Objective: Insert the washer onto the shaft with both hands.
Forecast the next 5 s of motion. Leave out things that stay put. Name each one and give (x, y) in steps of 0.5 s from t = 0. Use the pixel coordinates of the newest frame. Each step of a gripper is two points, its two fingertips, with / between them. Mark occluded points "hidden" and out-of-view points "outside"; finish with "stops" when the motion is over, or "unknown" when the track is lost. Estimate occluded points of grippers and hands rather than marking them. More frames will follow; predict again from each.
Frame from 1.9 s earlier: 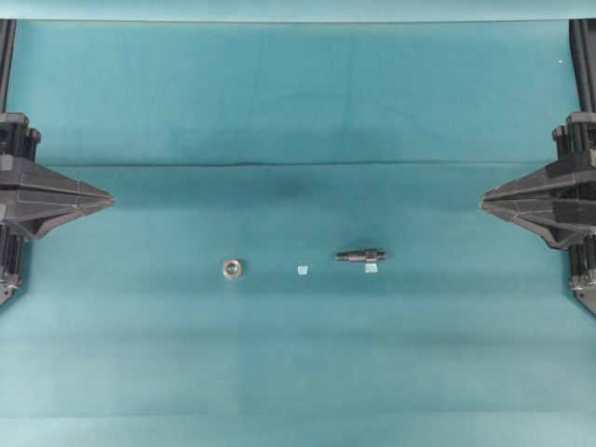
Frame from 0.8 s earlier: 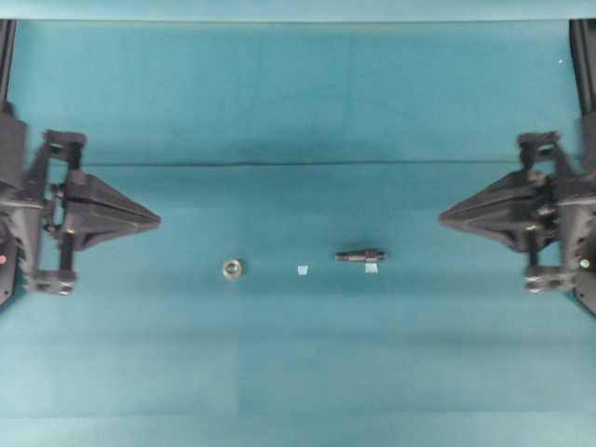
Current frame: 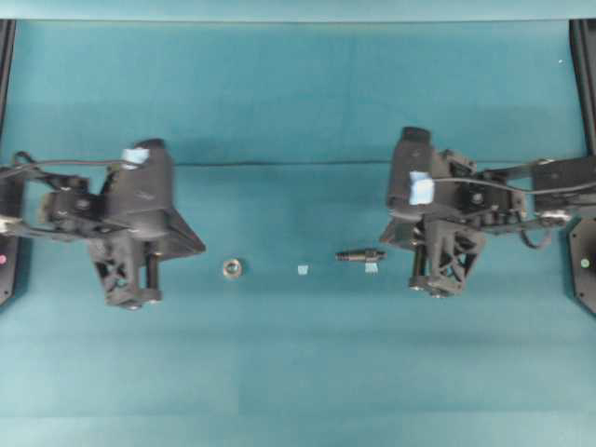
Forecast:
robot's left gripper: (205, 248)/(205, 250) (219, 258)/(219, 259) (225, 247)/(226, 272) (223, 237)/(226, 293) (230, 241)/(233, 296) (230, 244)/(232, 298) (234, 244)/(236, 297) (238, 244)/(240, 297) (237, 244)/(239, 297) (236, 251)/(238, 289) (236, 259)/(237, 279)
robot's right gripper: (384, 237)/(384, 237) (383, 242)/(383, 242) (382, 252)/(384, 235) (371, 265)/(377, 209) (374, 266)/(376, 211) (371, 274)/(369, 220) (370, 276)/(368, 222) (371, 278)/(368, 225) (371, 278)/(368, 225) (371, 272)/(368, 231) (370, 253)/(370, 249)

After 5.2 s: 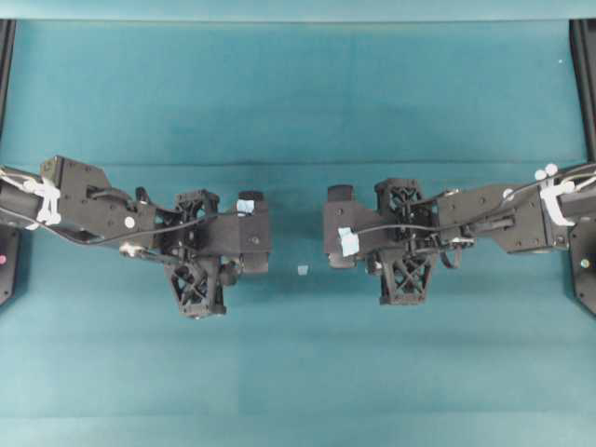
silver metal washer: (233, 268) (233, 268) hidden (237, 262) (246, 255) (255, 248) (267, 253) (287, 268) (295, 271) (303, 274) (311, 276)
dark threaded metal shaft: (360, 256) (360, 256) hidden (352, 250) (353, 251) (354, 259) (352, 271) (351, 280) (348, 281) (344, 282) (341, 282)
robot's left gripper: (236, 259)/(237, 279) (236, 259)/(237, 279) (232, 259)/(232, 279) (239, 251)/(240, 272) (252, 246)/(253, 267) (255, 236)/(256, 258) (267, 238)/(267, 260) (289, 256)/(289, 279) (299, 256)/(300, 278) (310, 257)/(311, 279) (314, 265)/(314, 287)
robot's right gripper: (370, 253)/(370, 249) (370, 253)/(370, 249) (367, 252)/(367, 248) (360, 249)/(360, 245) (361, 254)/(362, 249) (362, 255)/(362, 250) (362, 276)/(362, 271) (359, 282)/(359, 277) (358, 284)/(358, 279) (356, 284)/(356, 280) (352, 285)/(352, 280)

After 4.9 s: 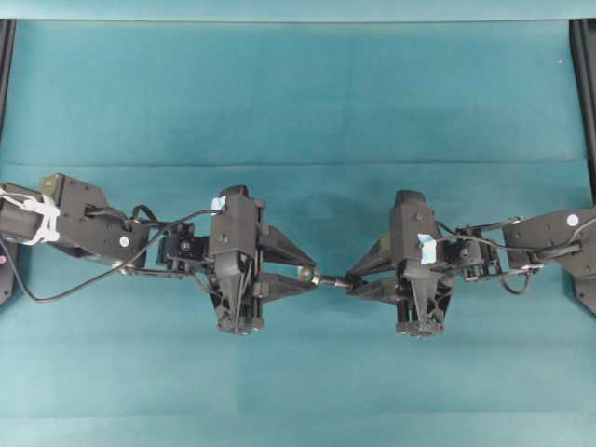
silver metal washer: (309, 276) (316, 277) (320, 278) (326, 280) (332, 281) (336, 281) stops
robot's left gripper: (313, 264)/(313, 287) (317, 265)/(317, 288) (323, 266)/(324, 288) (326, 268)/(326, 290) (333, 271)/(334, 293) (339, 273)/(339, 295) (341, 274)/(341, 296) (341, 261)/(343, 315) (342, 260)/(343, 316) (323, 257)/(324, 313) (309, 240)/(311, 296)

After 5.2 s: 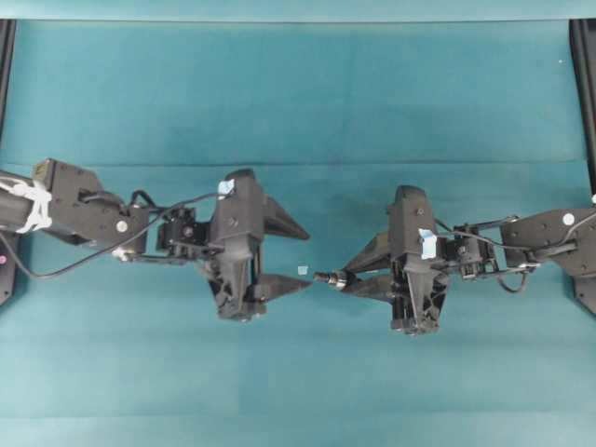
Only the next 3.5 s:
robot's left gripper: (309, 233)/(312, 288) (296, 244)/(296, 301) (288, 248)/(287, 305) stops

